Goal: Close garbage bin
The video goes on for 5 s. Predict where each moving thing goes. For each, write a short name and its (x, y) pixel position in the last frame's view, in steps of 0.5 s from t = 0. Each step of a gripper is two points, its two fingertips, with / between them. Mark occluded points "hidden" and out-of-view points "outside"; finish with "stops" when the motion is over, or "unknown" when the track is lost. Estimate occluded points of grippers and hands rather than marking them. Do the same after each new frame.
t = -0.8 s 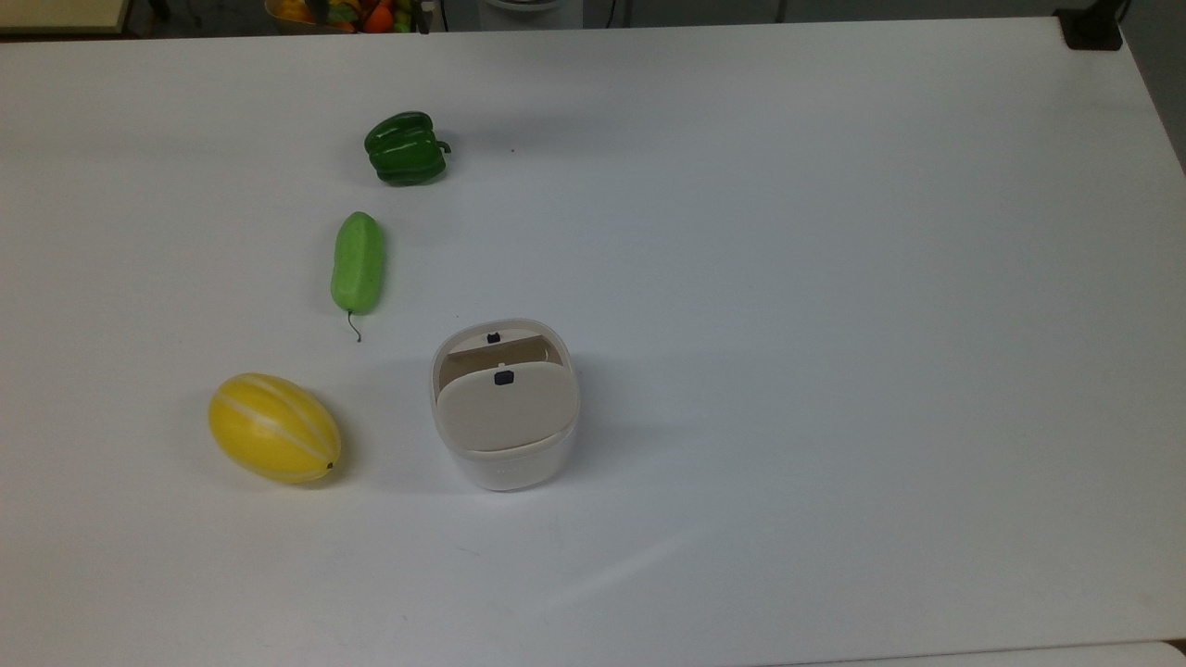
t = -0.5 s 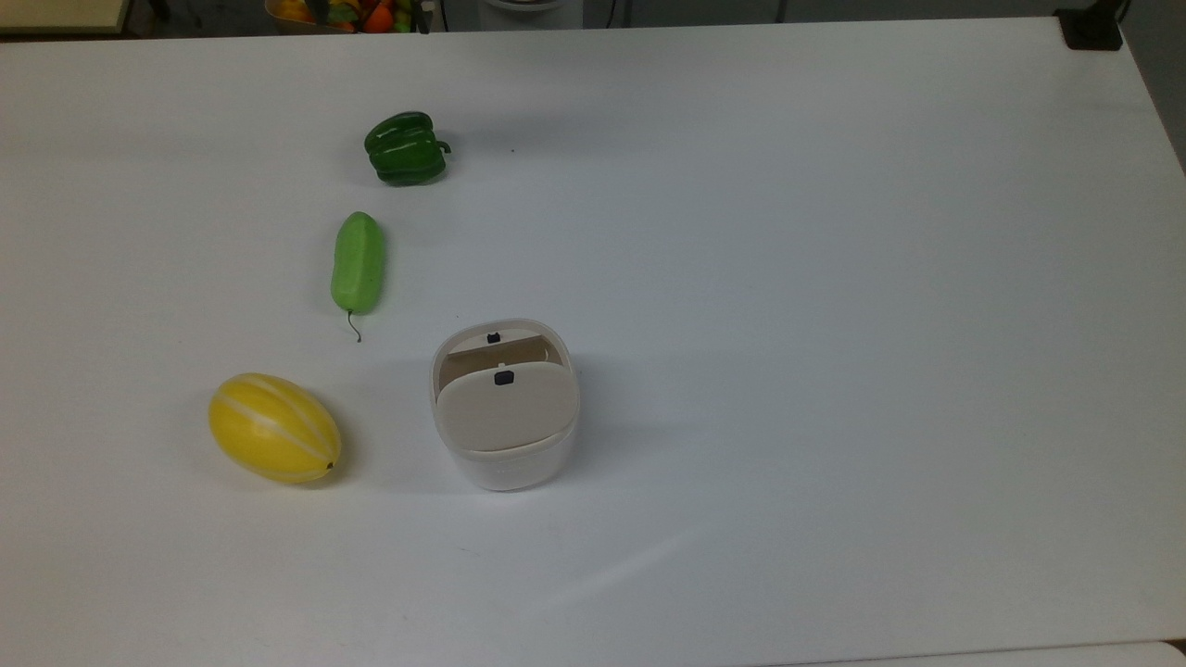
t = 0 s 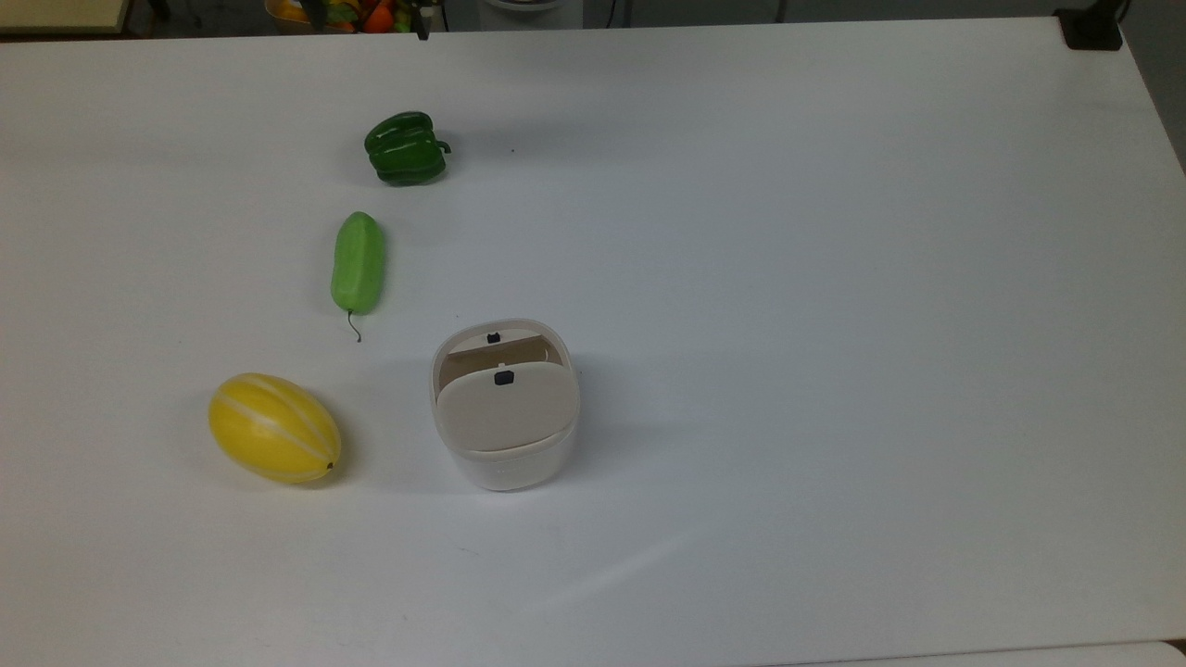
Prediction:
gripper: (329, 27)/(424, 35) (366, 86)/(420, 88) (387, 179)/(388, 179) (409, 328)/(410, 328) (438, 380)/(439, 381) (454, 390)/(455, 390) (478, 381)/(479, 381) (493, 348)/(494, 348) (495, 346)/(496, 346) (499, 338)/(500, 338) (477, 198)/(493, 197)

